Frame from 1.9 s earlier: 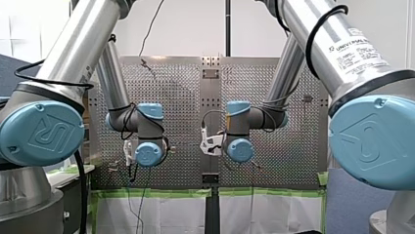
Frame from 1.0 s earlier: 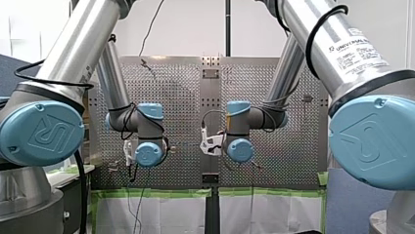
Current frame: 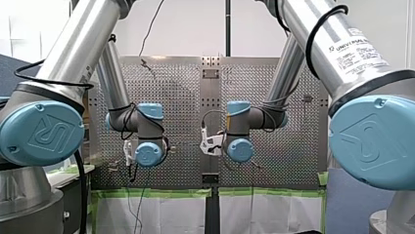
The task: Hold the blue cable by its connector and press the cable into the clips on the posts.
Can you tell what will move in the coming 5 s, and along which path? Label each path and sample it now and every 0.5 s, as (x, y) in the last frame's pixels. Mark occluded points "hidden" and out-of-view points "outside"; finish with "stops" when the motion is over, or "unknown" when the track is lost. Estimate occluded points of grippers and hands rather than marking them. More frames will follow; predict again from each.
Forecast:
robot's left gripper: (163, 143) (163, 143) (163, 143) (163, 143) (163, 143) (163, 143) (163, 143) (163, 143) (160, 153) stops
robot's right gripper: (221, 139) (221, 139) (221, 139) (221, 139) (221, 139) (221, 139) (221, 139) (221, 139) (221, 139) (220, 140) (221, 155)

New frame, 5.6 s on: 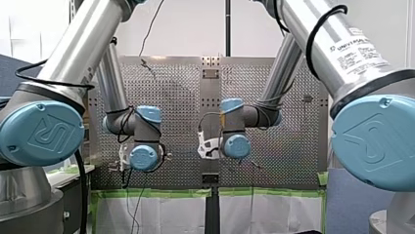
blue cable: (151, 166) (149, 157) (147, 144) (145, 132) (139, 123) (125, 114) (126, 112) (121, 113) (123, 115) (120, 116) (118, 117)
robot's left gripper: (160, 150) (158, 132) (161, 110) (156, 85) (147, 61) (136, 51) (134, 61) (129, 66) (133, 65) (127, 64) (126, 69)
robot's right gripper: (219, 147) (213, 125) (210, 96) (209, 84) (202, 82) (195, 73) (191, 59) (189, 60) (188, 60) (189, 61) (194, 62)

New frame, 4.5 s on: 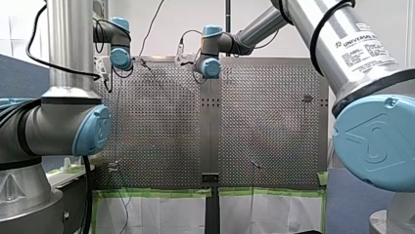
robot's left gripper: (127, 64) (126, 69) (128, 68) (128, 68) (124, 71) (126, 74) (130, 77) (130, 68) (137, 57) stops
robot's right gripper: (189, 61) (194, 62) (197, 66) (199, 66) (198, 67) stops

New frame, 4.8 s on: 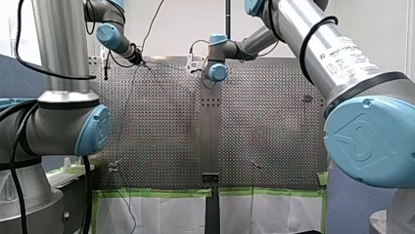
blue cable: (126, 114) (126, 114) (126, 113) (126, 113) (127, 112) (127, 111) (127, 112) (128, 115) (131, 117) (134, 118) (137, 118)
robot's left gripper: (139, 59) (139, 59) (144, 58) (155, 62) (158, 65) (153, 63) (153, 64) (157, 67) (166, 90) (179, 107) (180, 123)
robot's right gripper: (199, 70) (199, 70) (199, 71) (199, 71) (200, 72) (200, 72) (200, 72) (201, 80) (206, 91) (212, 100) (220, 122)

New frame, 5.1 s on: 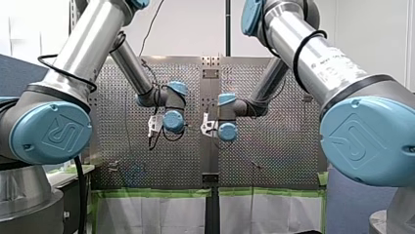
blue cable: (138, 118) (147, 128) (150, 129) (154, 131) (158, 131) (161, 130) (167, 129) (172, 126) (175, 125) stops
robot's left gripper: (179, 127) (176, 136) (185, 146) (195, 154) (210, 164) (217, 178) (222, 187) (227, 176) (232, 172) (236, 175) (241, 169)
robot's right gripper: (221, 128) (228, 161) (239, 178) (250, 187) (261, 185) (271, 182) (279, 176) (282, 173) (290, 169) (292, 165) (297, 161)

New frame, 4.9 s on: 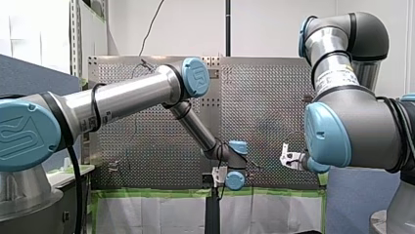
robot's left gripper: (241, 169) (245, 174) (243, 171) (242, 169) (246, 170) (245, 167) (238, 174) (238, 167) (235, 162) (237, 164) (242, 172)
robot's right gripper: (295, 161) (301, 160) (298, 164) (297, 162) (297, 162) (297, 161) (297, 159) (299, 154) stops

